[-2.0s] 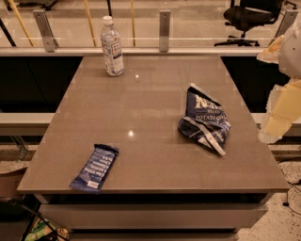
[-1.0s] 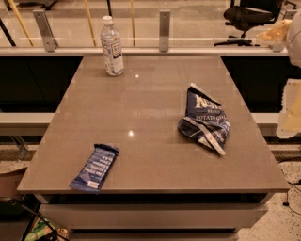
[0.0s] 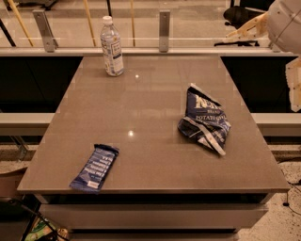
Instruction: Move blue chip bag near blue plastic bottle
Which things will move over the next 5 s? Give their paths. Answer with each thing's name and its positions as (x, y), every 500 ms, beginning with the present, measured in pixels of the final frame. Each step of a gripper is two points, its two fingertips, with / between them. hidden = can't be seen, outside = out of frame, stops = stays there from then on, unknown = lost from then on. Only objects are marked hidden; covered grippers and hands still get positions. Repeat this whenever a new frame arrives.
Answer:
blue chip bag: (205, 119) (205, 119) (205, 119) (205, 119) (205, 119) (205, 119) (205, 119) (203, 119) (201, 119) (200, 119) (198, 119)
robot gripper with yellow fingers: (223, 40)/(295, 111) (219, 41)/(293, 110) (207, 56)/(282, 112) (193, 77)/(270, 120) (185, 93)/(260, 124) (177, 103)/(249, 124) (167, 107)/(238, 123) (171, 113)/(234, 128) (175, 119)/(230, 133) (183, 119)/(221, 131) (190, 119)/(213, 129)

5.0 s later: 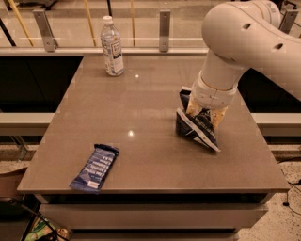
blue chip bag: (198, 119) (198, 119) (199, 114) (199, 99) (198, 83) (197, 66) (191, 53) (181, 51) (174, 49) (168, 51) (162, 56)
robot gripper with yellow fingers: (190, 119)/(213, 129) (190, 119)/(213, 129) (192, 113)/(212, 122) (192, 97)/(211, 105) (192, 79)/(210, 88) (191, 61)/(210, 70) (184, 49)/(203, 58) (173, 47)/(191, 54) (165, 46)/(182, 52) (160, 48)/(176, 54) (155, 54)/(171, 58)

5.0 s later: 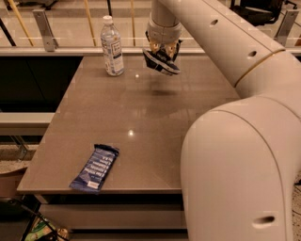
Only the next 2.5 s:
blue chip bag: (162, 56) (156, 58) (151, 60) (146, 61) stops
robot gripper with yellow fingers: (155, 54)/(171, 58) (150, 55)/(165, 60) (145, 57)/(159, 63) (142, 59)/(156, 64) stops

